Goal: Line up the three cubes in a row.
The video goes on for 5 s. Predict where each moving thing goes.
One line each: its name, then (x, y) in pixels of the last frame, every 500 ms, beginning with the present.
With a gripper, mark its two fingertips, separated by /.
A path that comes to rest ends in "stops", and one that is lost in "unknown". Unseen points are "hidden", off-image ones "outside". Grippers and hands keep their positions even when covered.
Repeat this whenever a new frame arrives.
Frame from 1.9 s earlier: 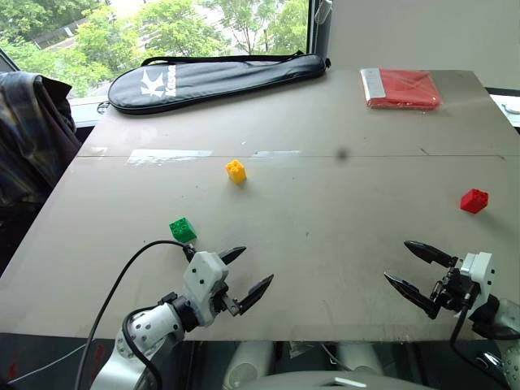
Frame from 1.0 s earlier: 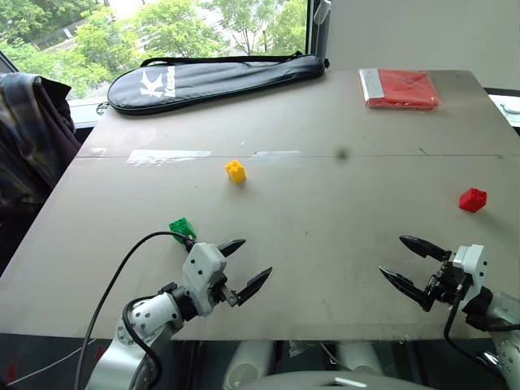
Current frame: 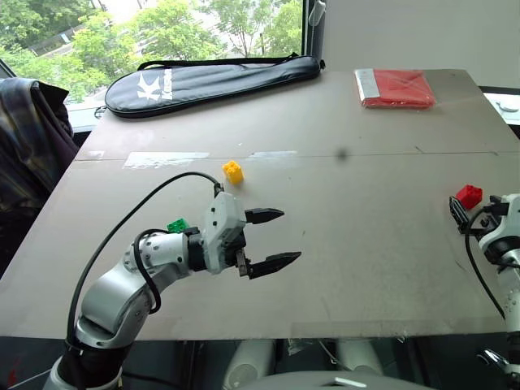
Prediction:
red cube: (469, 197) (432, 205) (396, 214) (364, 223) (366, 221) (367, 220) (368, 220) (372, 220) stops
left gripper: (284, 213)/(301, 253) (279, 220)/(293, 261) (273, 227)/(285, 270) (268, 229)/(279, 273) (268, 230)/(280, 273) (261, 226)/(278, 266) (249, 219)/(273, 254) (185, 211)/(224, 223) (151, 235)/(198, 229) (154, 240)/(200, 232) (159, 230)/(200, 224)
right gripper: (484, 202)/(451, 196) (441, 205)/(418, 208) (398, 208)/(385, 221) (362, 211)/(357, 233) (360, 208)/(362, 239) (369, 203)/(369, 234) (382, 197)/(378, 229) (394, 191)/(388, 226) (391, 196)/(389, 235) (394, 208)/(394, 250) (395, 214)/(395, 258)

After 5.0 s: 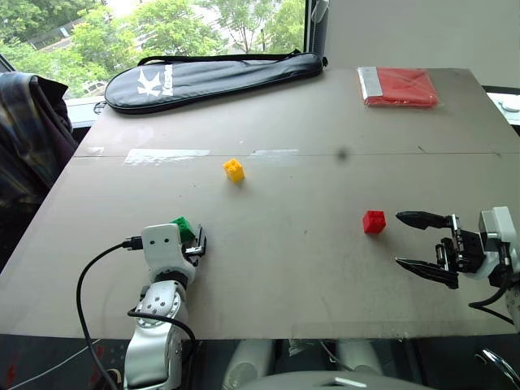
green cube: (182, 229) (193, 223) (288, 216) (327, 219) (331, 220) (335, 221) (337, 221) (335, 218) stops
left gripper: (159, 230)/(200, 224) (182, 227)/(204, 224) (288, 214)/(295, 228) (326, 214)/(330, 231) (328, 211)/(334, 234) (330, 209)/(337, 237) (333, 206)/(342, 237) (334, 200)/(344, 231) (333, 200)/(341, 233) (276, 154)/(300, 179) (208, 176)/(245, 175)
right gripper: (395, 214)/(395, 258) (395, 214)/(393, 258) (405, 218)/(399, 260) (414, 227)/(405, 266) (414, 226)/(404, 263) (415, 225)/(404, 261) (416, 224)/(404, 259) (415, 225)/(403, 260) (414, 224)/(402, 259) (413, 219)/(401, 255) (412, 208)/(400, 245)

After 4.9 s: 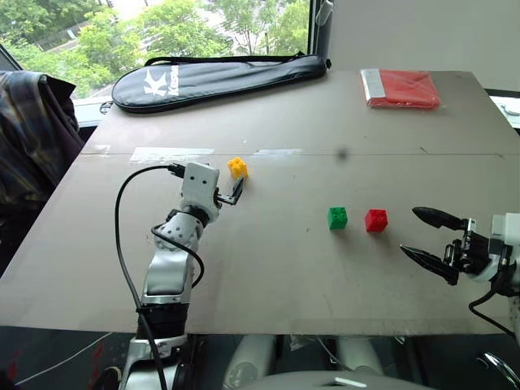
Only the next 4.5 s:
yellow cube: (237, 168) (236, 169) hidden hidden (278, 205) (293, 214) (305, 219) stops
left gripper: (206, 176)/(243, 175) (217, 176)/(253, 175) (220, 169)/(253, 169) (223, 170)/(247, 170) (250, 189)/(264, 195) (292, 210)/(298, 225) (304, 213)/(308, 230) (305, 206)/(309, 232) (303, 202)/(308, 231) (301, 199)/(306, 230)

